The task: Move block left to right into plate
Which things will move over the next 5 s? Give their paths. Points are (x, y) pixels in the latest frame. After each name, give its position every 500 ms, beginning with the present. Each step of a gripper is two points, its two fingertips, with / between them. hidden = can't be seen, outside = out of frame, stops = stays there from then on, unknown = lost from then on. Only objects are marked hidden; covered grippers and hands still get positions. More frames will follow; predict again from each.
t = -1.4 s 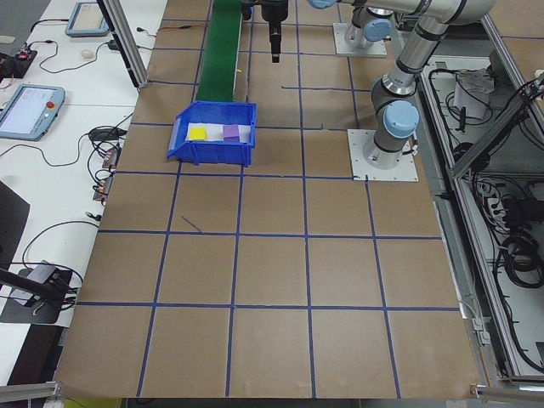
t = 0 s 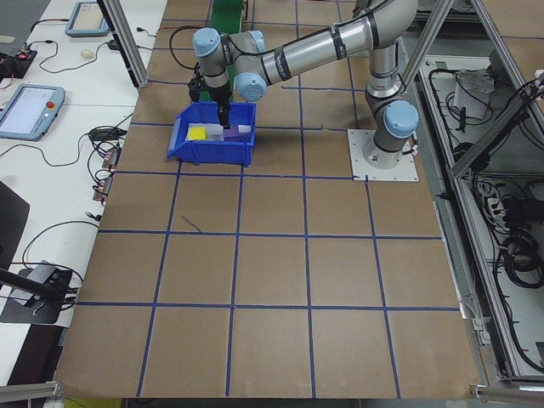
purple block: (231, 133) (231, 133) (231, 133) (225, 117) (217, 94) (213, 81) (216, 83) (218, 81) hidden hidden hidden
right gripper: (226, 130)/(226, 118) (227, 135)/(228, 124) (228, 140)/(229, 129) (224, 124)/(225, 114) (217, 100)/(218, 90) (213, 85)/(214, 75) (215, 84)/(216, 73) (211, 98)/(211, 86) (206, 116)/(206, 104) (202, 133)/(202, 121) (200, 138)/(200, 126)

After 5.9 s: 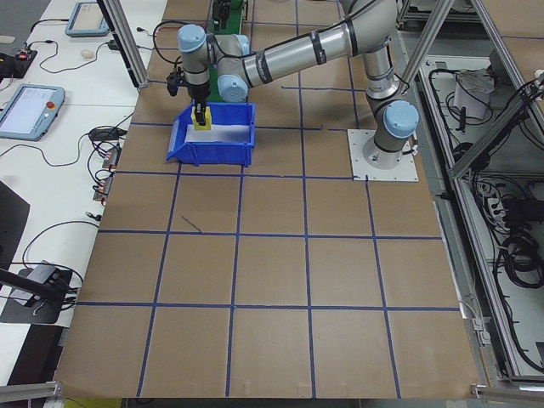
purple block: hidden (222, 52) hidden hidden hidden hidden (224, 29) hidden hidden hidden hidden
yellow block: (201, 119) (213, 92) (217, 81) (216, 82) (215, 84) (215, 81) (216, 76) (217, 71) (218, 66) (218, 60) (219, 55)
right gripper: (201, 125)/(202, 115) (213, 98)/(214, 88) (219, 84)/(219, 74) (220, 81)/(221, 70) (222, 78)/(223, 67) (236, 73)/(237, 62) (256, 67)/(256, 58) (258, 67)/(258, 57) stops

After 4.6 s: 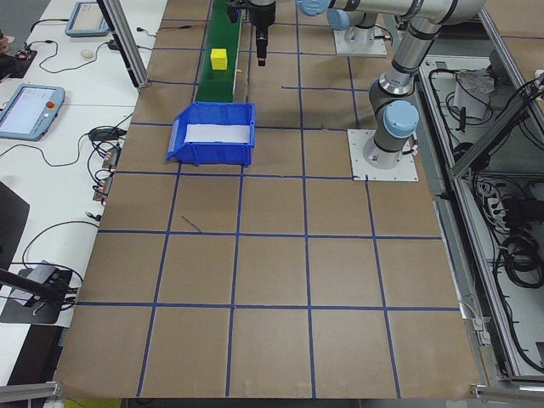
yellow block: (218, 59) (219, 54) (220, 50) (221, 45) (222, 41) (223, 36) (224, 31) (225, 26) (226, 22) hidden hidden
left gripper: outside outside outside outside (230, 12)/(230, 4) (230, 21)/(230, 14) (229, 25)/(230, 17) (228, 27)/(229, 18) (228, 29)/(229, 20) outside outside

